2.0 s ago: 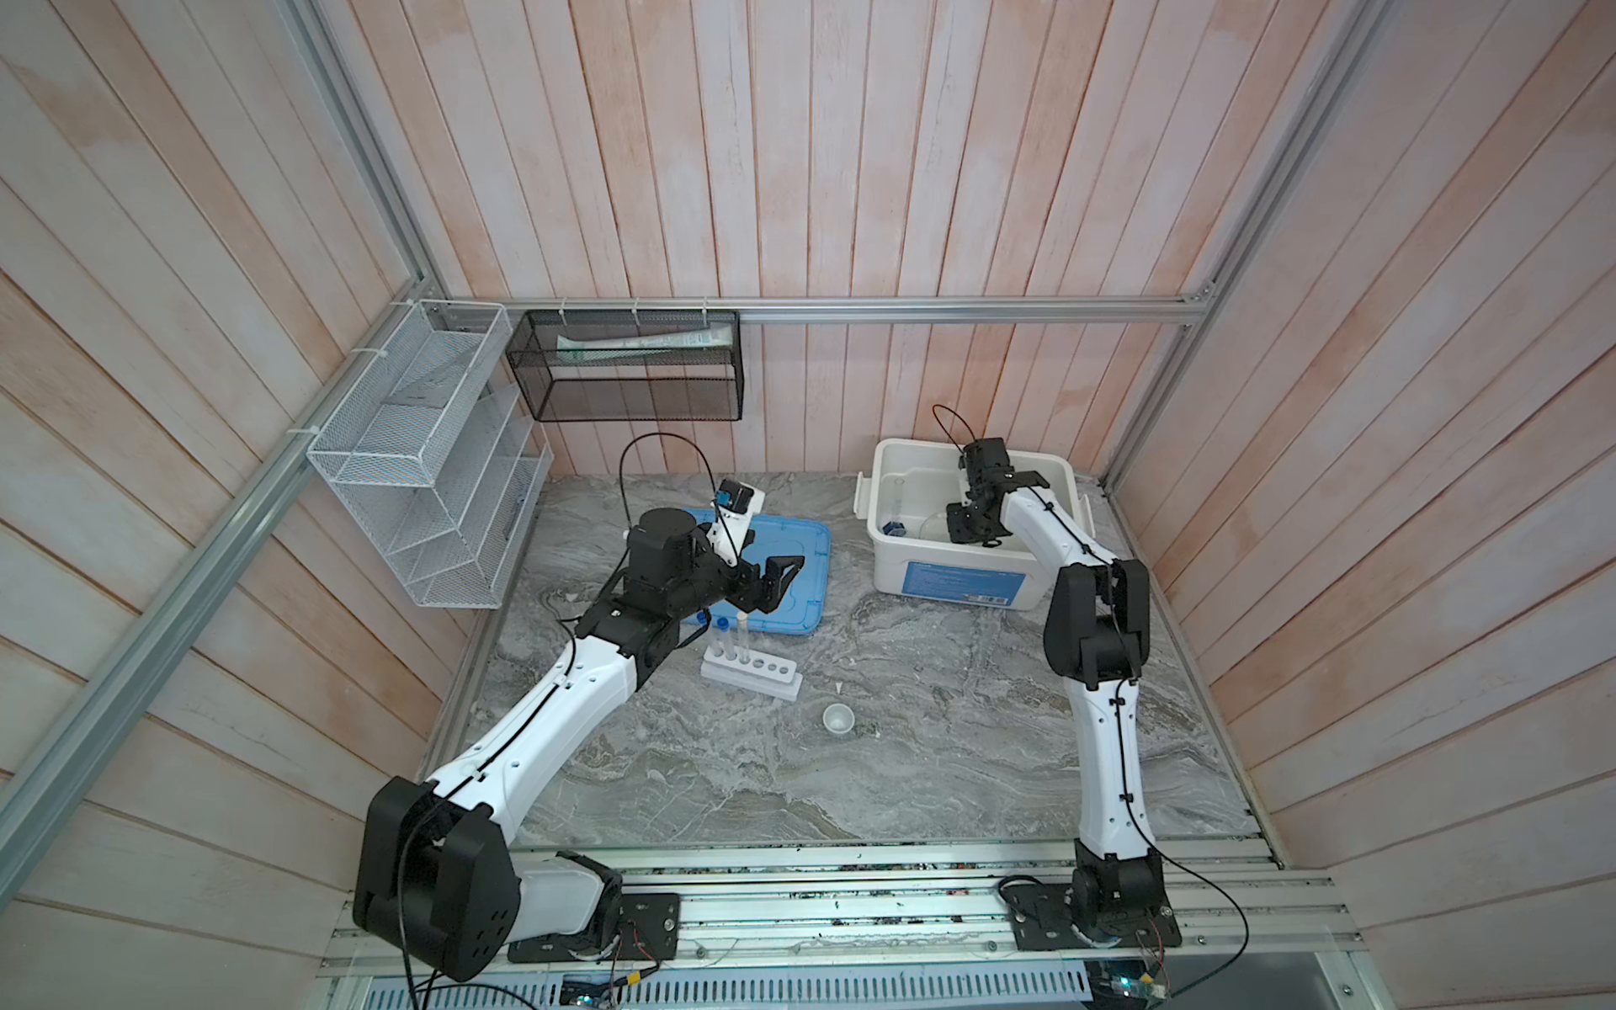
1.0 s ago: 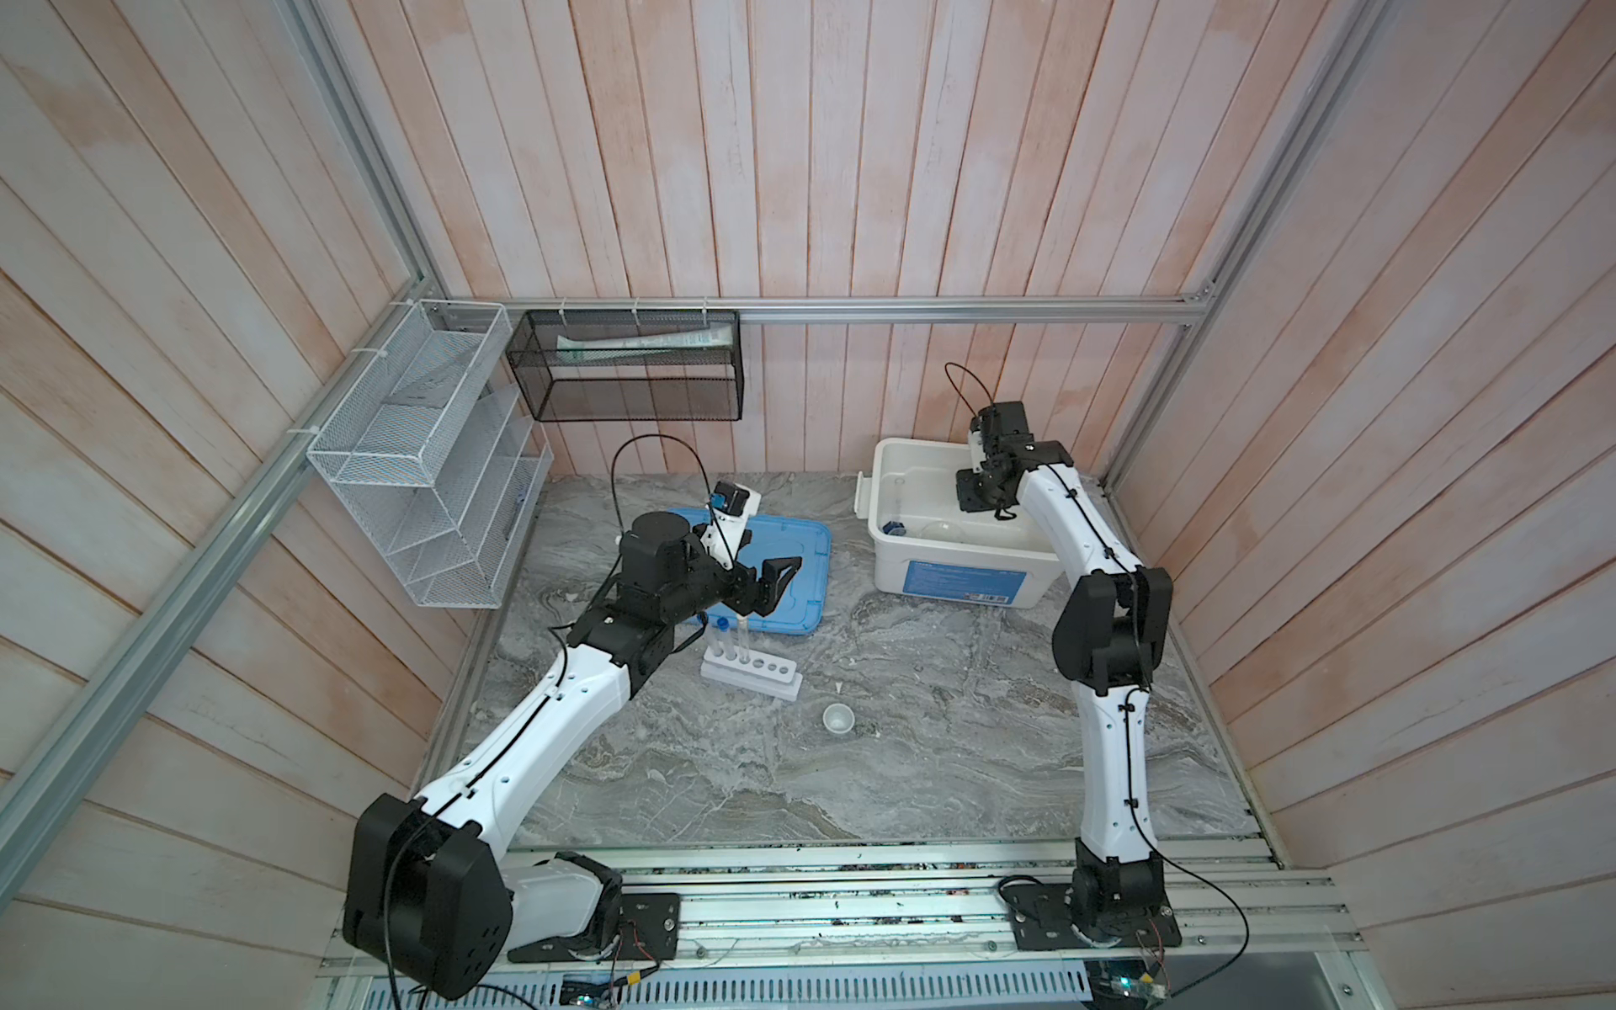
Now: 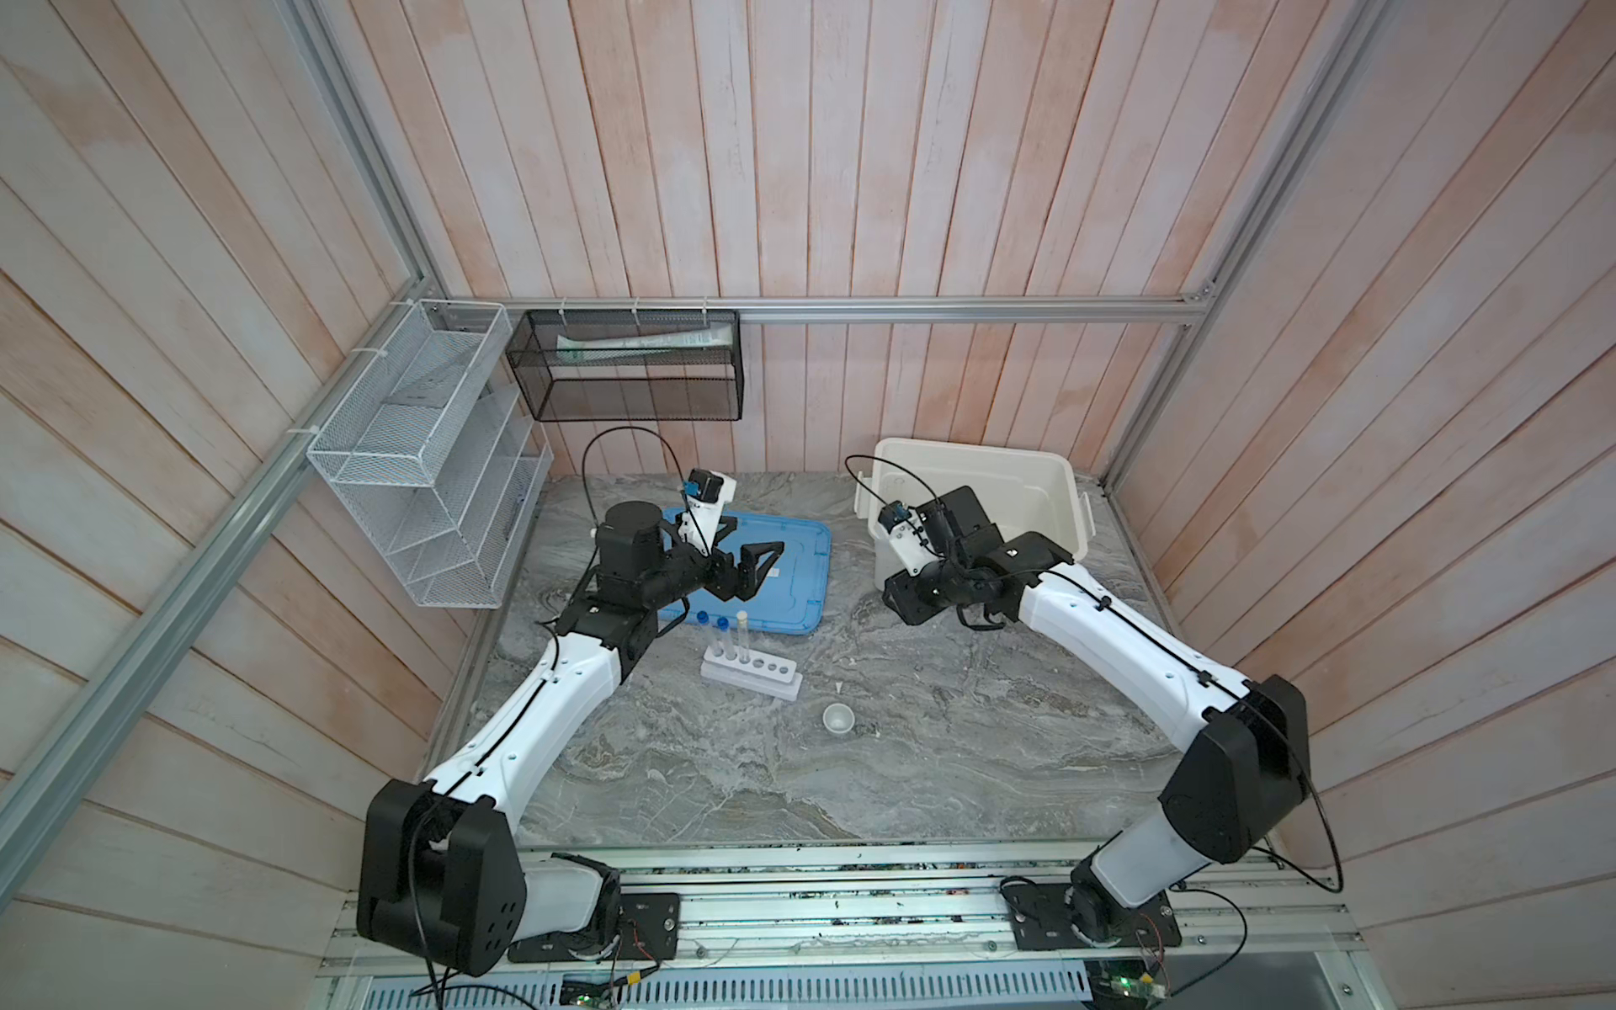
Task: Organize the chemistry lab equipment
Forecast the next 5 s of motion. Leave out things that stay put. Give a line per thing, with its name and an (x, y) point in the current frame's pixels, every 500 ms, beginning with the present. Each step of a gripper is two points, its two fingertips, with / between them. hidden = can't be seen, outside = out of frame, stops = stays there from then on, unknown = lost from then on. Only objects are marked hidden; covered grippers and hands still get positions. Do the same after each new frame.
small white dish: (838, 720) (838, 720) (840, 720) (841, 720) (853, 676) (866, 632) hidden hidden hidden hidden hidden
robot's left gripper: (738, 523)/(781, 547) (688, 516)/(731, 531) stops
robot's right gripper: (885, 599)/(909, 586) (843, 685)/(863, 670) (845, 711)/(863, 698) (846, 720)/(858, 712) (845, 710)/(849, 708) (861, 650)/(865, 647) (917, 537)/(921, 535) (983, 524)/(987, 523) (1001, 541)/(1005, 541) (1010, 549)/(1014, 548) (1020, 552)/(1024, 552)

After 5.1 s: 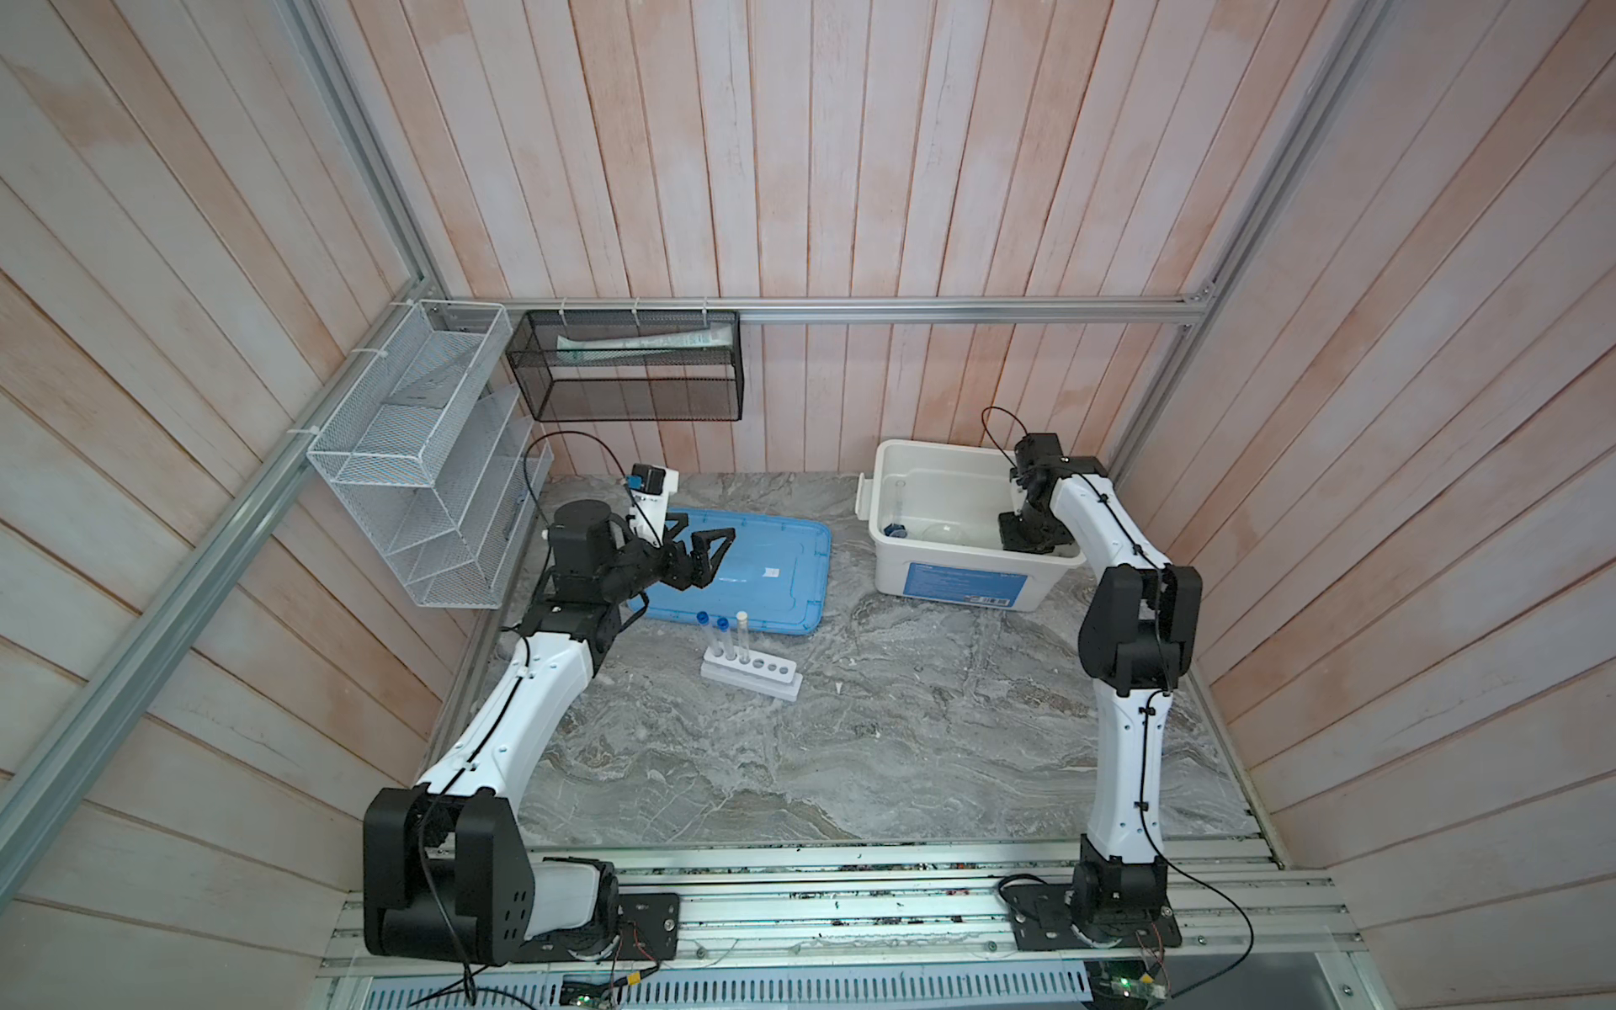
robot's left gripper: (689, 518)/(733, 533) (693, 509)/(738, 525) (699, 511)/(743, 527) (696, 512)/(741, 527) (693, 509)/(739, 526) (679, 515)/(725, 529) (634, 505)/(677, 502) (593, 518)/(638, 504) (590, 560)/(634, 548) (602, 601)/(641, 592) (609, 603)/(640, 598)
robot's right gripper: (1023, 552)/(1027, 552) (1015, 561)/(1019, 561) (1012, 559)/(1016, 558) (1009, 557)/(1017, 556) (1008, 545)/(1023, 544) (1029, 493)/(1047, 491) (1032, 488)/(1052, 486) (1014, 500)/(1034, 498) (993, 509)/(1013, 506) (984, 519)/(1003, 517) (973, 527)/(991, 525)

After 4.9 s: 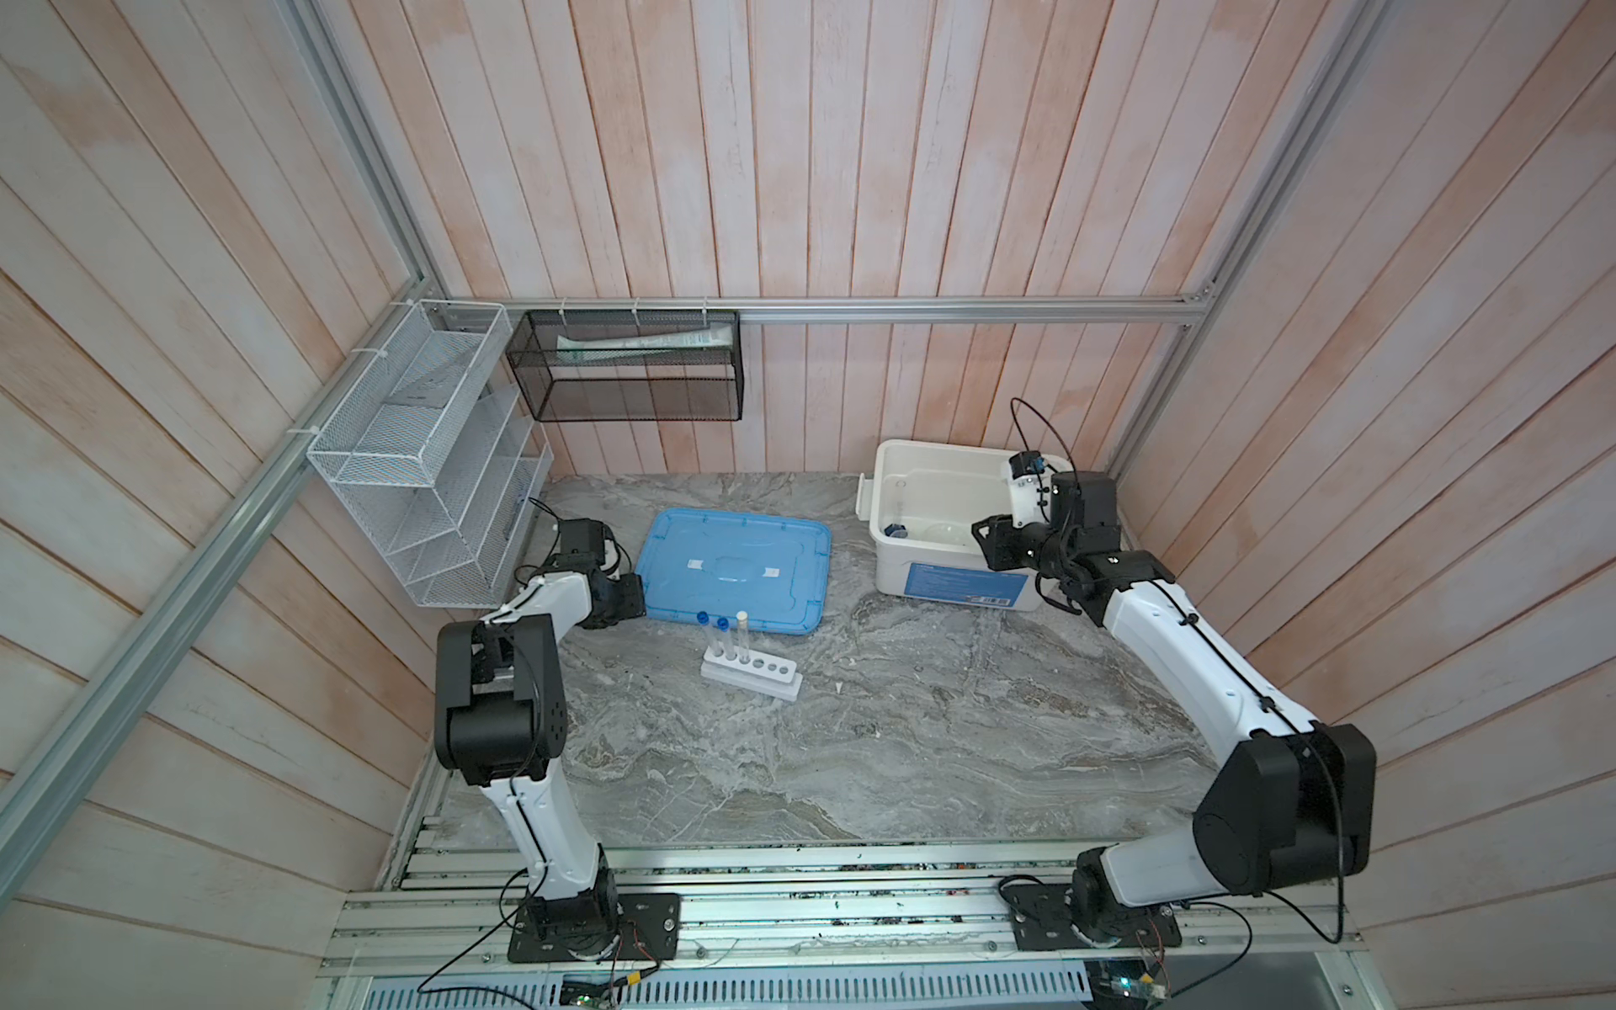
blue plastic lid: (732, 568) (732, 568) (732, 568) (732, 568) (737, 575) (734, 569) (726, 552) (722, 545) (721, 531) (722, 520) (723, 515)
robot's left gripper: (609, 608)/(641, 602) (610, 601)/(636, 596) (619, 602)/(632, 599) (625, 601)/(632, 600) (632, 602)/(633, 602) (629, 600)/(629, 599) (621, 588)/(622, 588) (611, 577)/(612, 577) (607, 564)/(608, 564) (605, 551)/(605, 551) (605, 549)/(606, 548)
robot's right gripper: (974, 527)/(992, 525) (971, 526)/(989, 524) (969, 528)/(987, 526) (967, 532)/(984, 530) (966, 532)/(984, 531) (959, 534)/(976, 532) (932, 527)/(949, 524) (866, 546)/(889, 540) (836, 563)/(860, 557) (822, 554)/(844, 549) (814, 554)/(833, 551)

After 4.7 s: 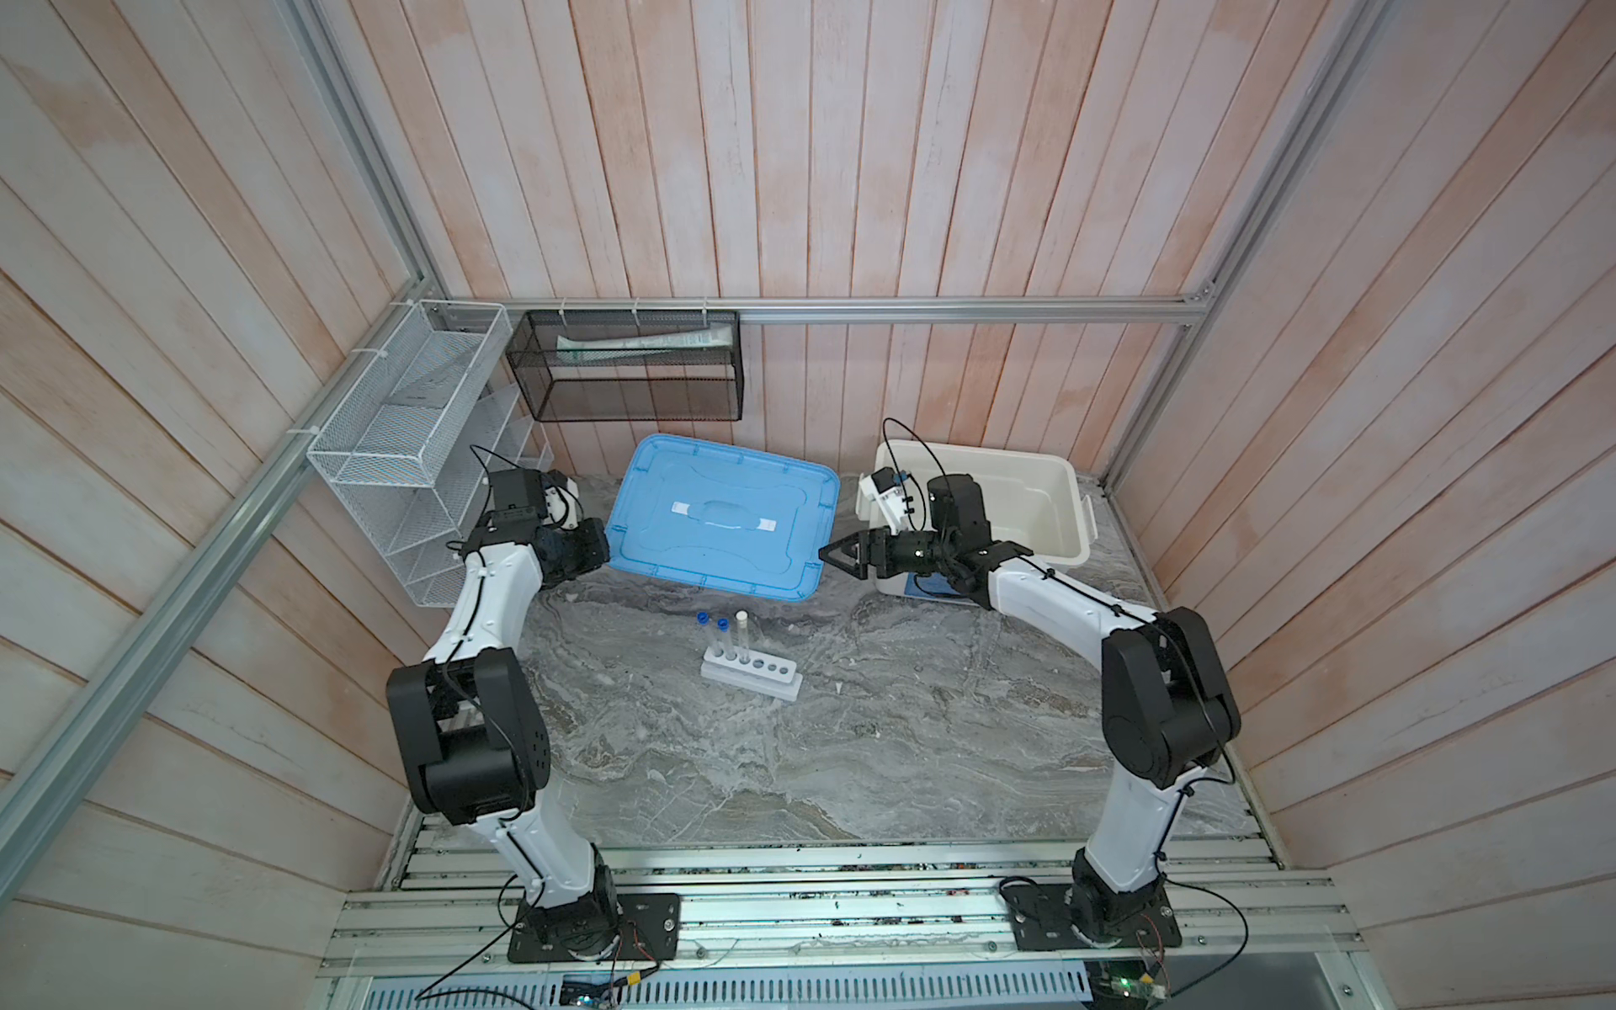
blue plastic lid: (722, 518) (723, 513) (724, 509) (725, 506) (723, 503) (742, 468) (781, 438) (826, 428) (860, 422) (854, 433) (848, 445)
robot's left gripper: (605, 550)/(606, 550) (604, 548)/(605, 548) (607, 548)/(608, 548) (610, 551)/(611, 551) (609, 551)/(620, 547) (602, 539)/(626, 531) (596, 465)/(630, 455) (662, 425)/(690, 408) (762, 438)/(776, 411) (765, 424)/(774, 394) (773, 429)/(780, 402)
robot's right gripper: (820, 553)/(841, 548) (808, 556)/(827, 553) (799, 540)/(810, 538) (798, 530)/(804, 529) (800, 525)/(802, 526) (807, 500)/(810, 499) (877, 441)/(883, 437) (910, 472)/(915, 467) (906, 472)/(910, 467) (904, 484)/(908, 479) (880, 495)/(883, 490)

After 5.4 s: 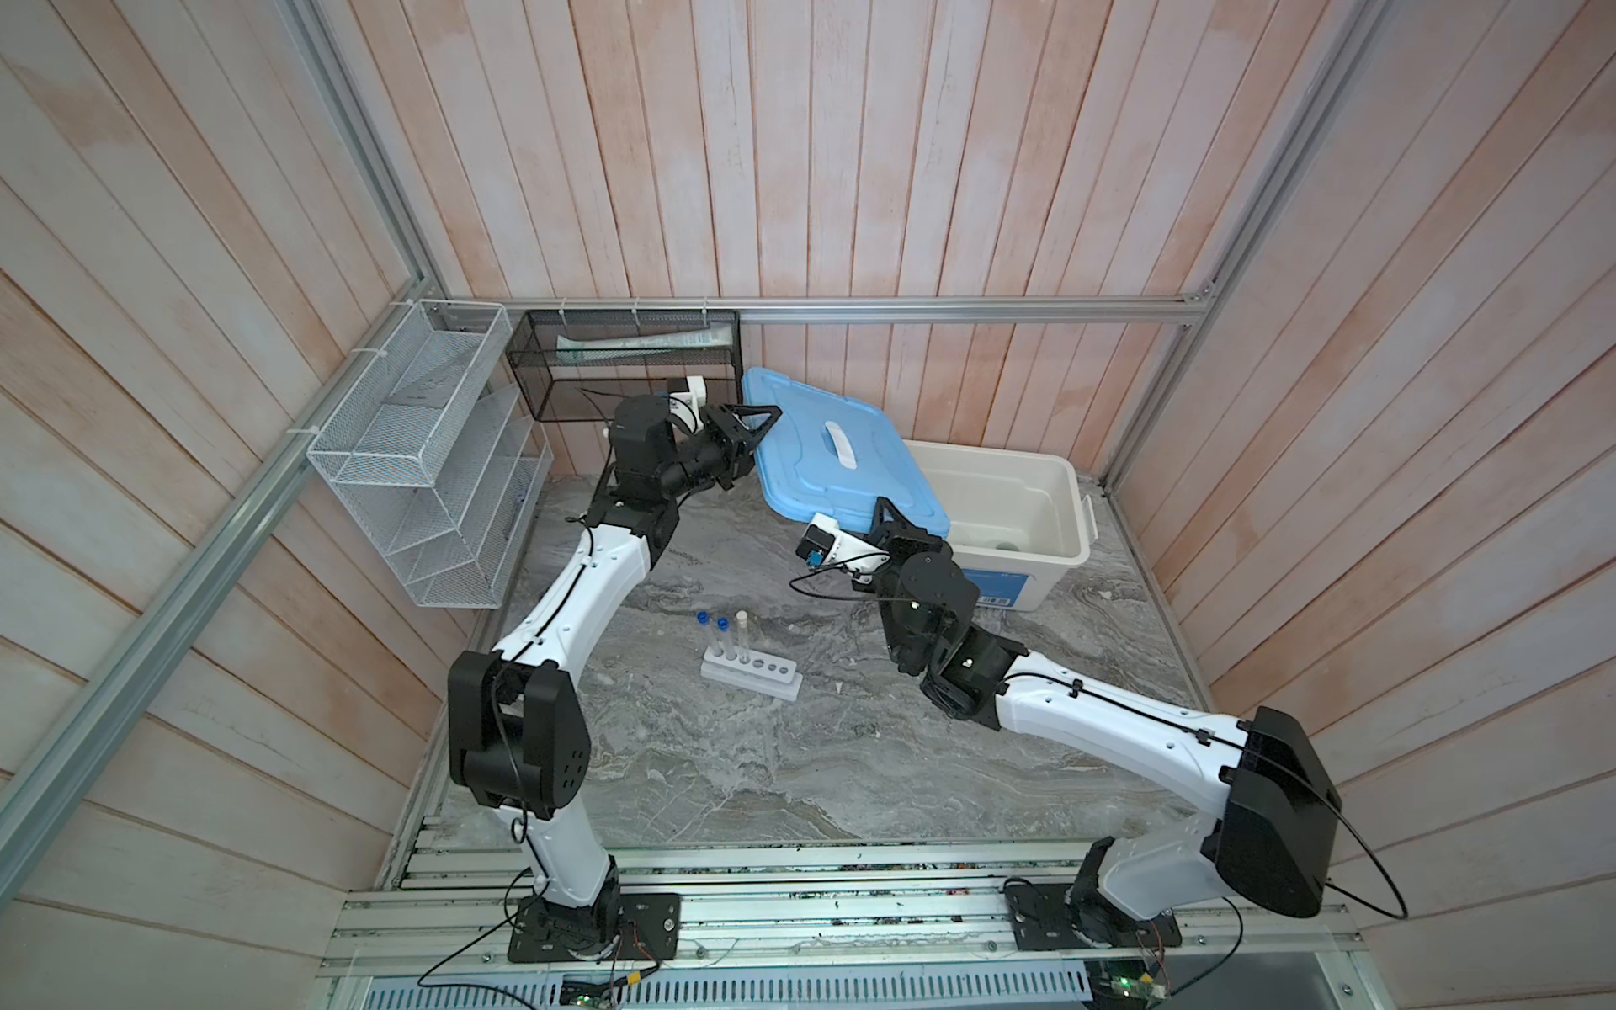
blue plastic lid: (843, 454) (848, 438) (832, 424) (811, 436) (822, 480) (836, 499) (845, 504) (850, 504) (854, 496) (896, 476) (983, 464)
robot's left gripper: (776, 425)/(779, 411) (782, 411)/(782, 405) (775, 402)/(775, 396) (751, 400)/(751, 395) (769, 442)/(769, 438) (783, 455)/(784, 452) (791, 460)/(792, 457) (787, 463)/(787, 460) (772, 464)/(773, 451) (724, 447)/(727, 434) (753, 471)/(761, 460)
robot's right gripper: (878, 503)/(881, 499) (869, 513)/(885, 492) (874, 541)/(907, 508) (944, 542)/(997, 515) (939, 500)/(970, 492) (916, 524)/(926, 517) (904, 534)/(908, 530) (907, 521)/(908, 521) (902, 516)/(902, 515) (931, 499)/(932, 500) (1014, 492)/(1014, 496)

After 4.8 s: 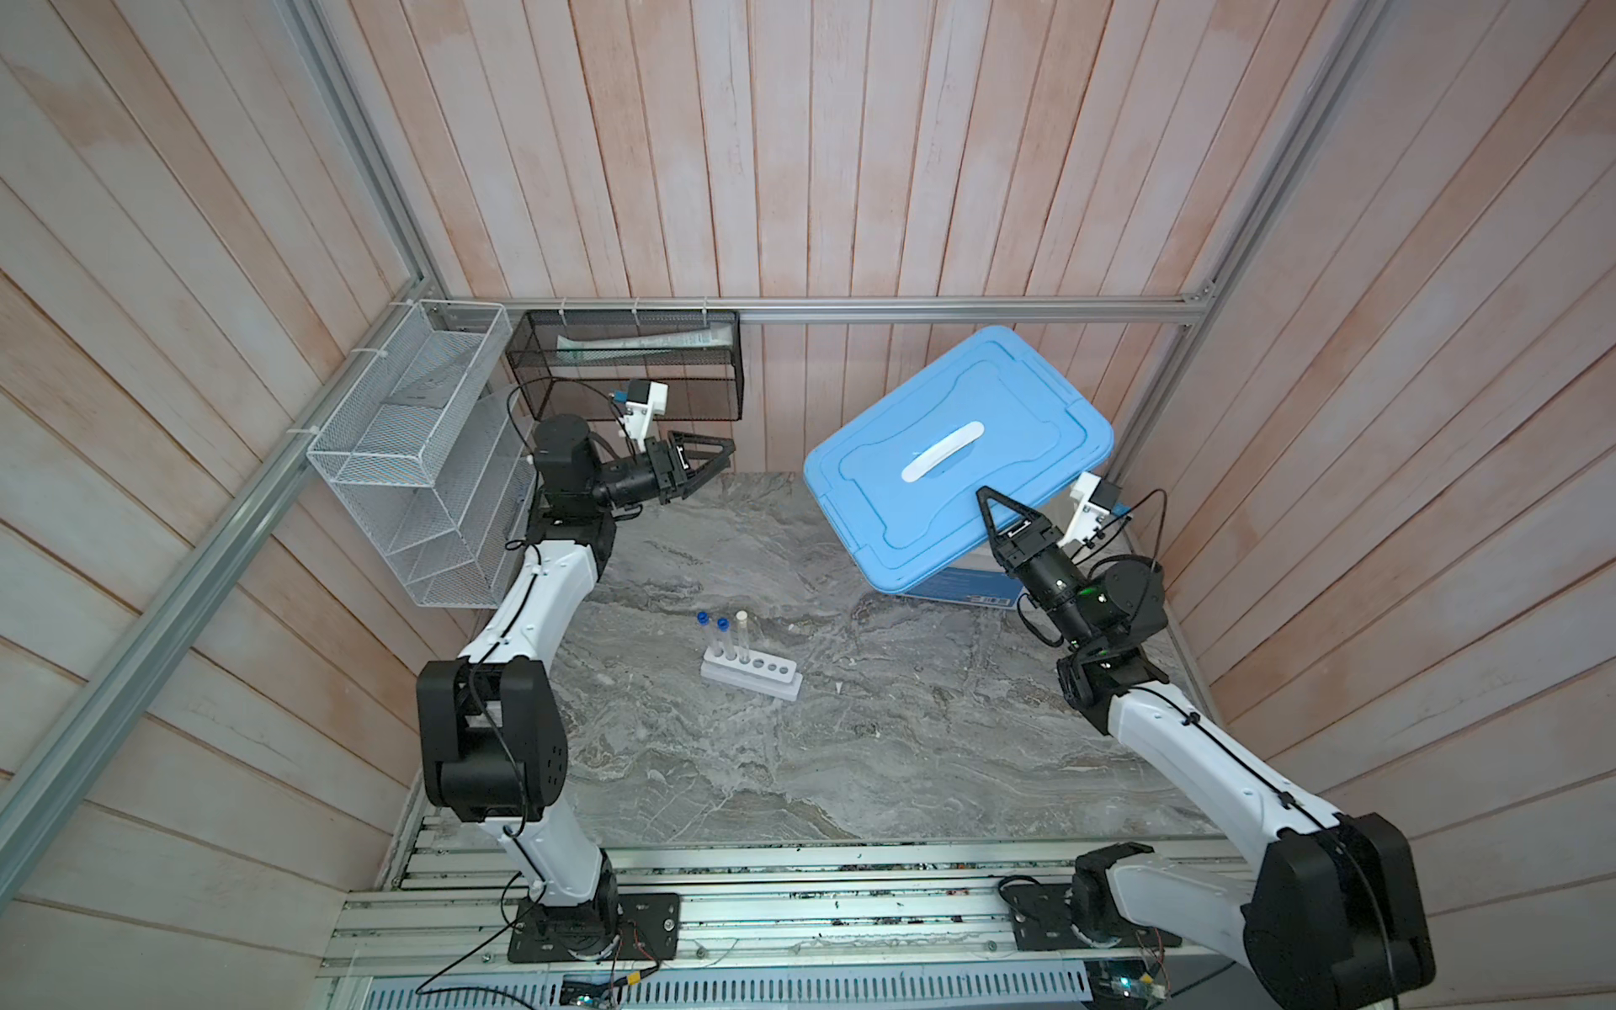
blue plastic lid: (957, 457) (1023, 475) (1011, 479) (1000, 484) (989, 483) (985, 486) (982, 490) stops
robot's left gripper: (729, 457)/(733, 445) (770, 481)/(779, 472) (770, 492)/(779, 483) (769, 501)/(780, 493) (768, 503)/(780, 495) (765, 502)/(776, 494) (765, 502)/(776, 494) (765, 502)/(776, 494) (765, 504)/(776, 496) (765, 505)/(776, 497) (771, 515)/(784, 508)
robot's right gripper: (983, 488)/(983, 491) (1036, 503)/(1036, 508) (1030, 518)/(1029, 524) (1011, 511)/(1009, 517) (1003, 500)/(1001, 506) (993, 505)/(991, 511) (993, 507)/(991, 513) (989, 508)/(985, 524) stops

